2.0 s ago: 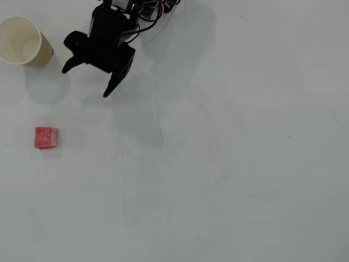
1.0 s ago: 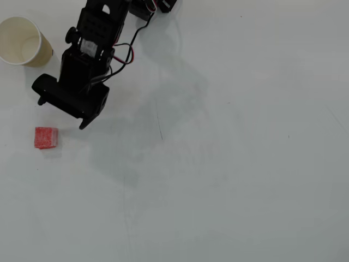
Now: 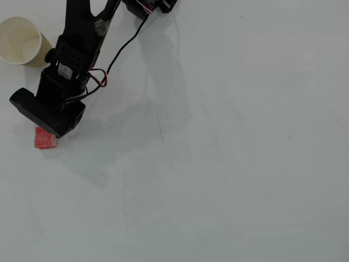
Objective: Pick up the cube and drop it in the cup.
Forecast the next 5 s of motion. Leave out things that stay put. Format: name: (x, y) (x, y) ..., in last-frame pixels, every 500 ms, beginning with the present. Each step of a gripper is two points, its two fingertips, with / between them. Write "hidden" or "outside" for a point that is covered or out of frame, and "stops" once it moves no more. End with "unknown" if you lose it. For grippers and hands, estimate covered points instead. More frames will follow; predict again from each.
red cube: (46, 138) (46, 138) (46, 138) (46, 138) (44, 136) (41, 134) hidden hidden hidden hidden (32, 116)
gripper: (54, 139)/(19, 119) (53, 143)/(18, 123) (58, 148)/(23, 129) (58, 153)/(23, 134) (50, 149)/(16, 129) (46, 146)/(13, 125) (35, 141)/(3, 118) (34, 141)/(11, 124) (37, 139)/(29, 133) (38, 138)/(30, 132) (39, 134)/(30, 128)

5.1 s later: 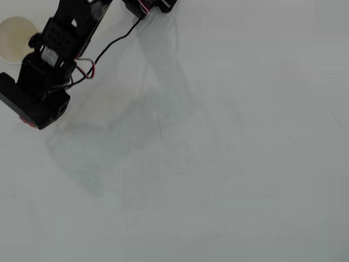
red cube: (32, 116) (25, 92) (17, 65) (11, 38) (5, 18) (5, 21) (5, 25) (5, 28) (3, 30) (23, 44) (29, 46)
gripper: (35, 132)/(26, 126) (25, 112)/(16, 105) (8, 75)/outside outside outside outside outside outside outside outside outside

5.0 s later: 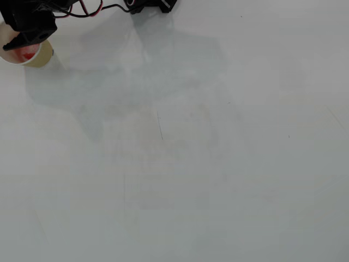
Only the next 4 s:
gripper: outside outside outside (12, 71)/(12, 71) (78, 108)/(78, 108) (145, 106)/(145, 106) (167, 83)/(167, 83) (164, 70)/(164, 70) (164, 67)/(164, 67)

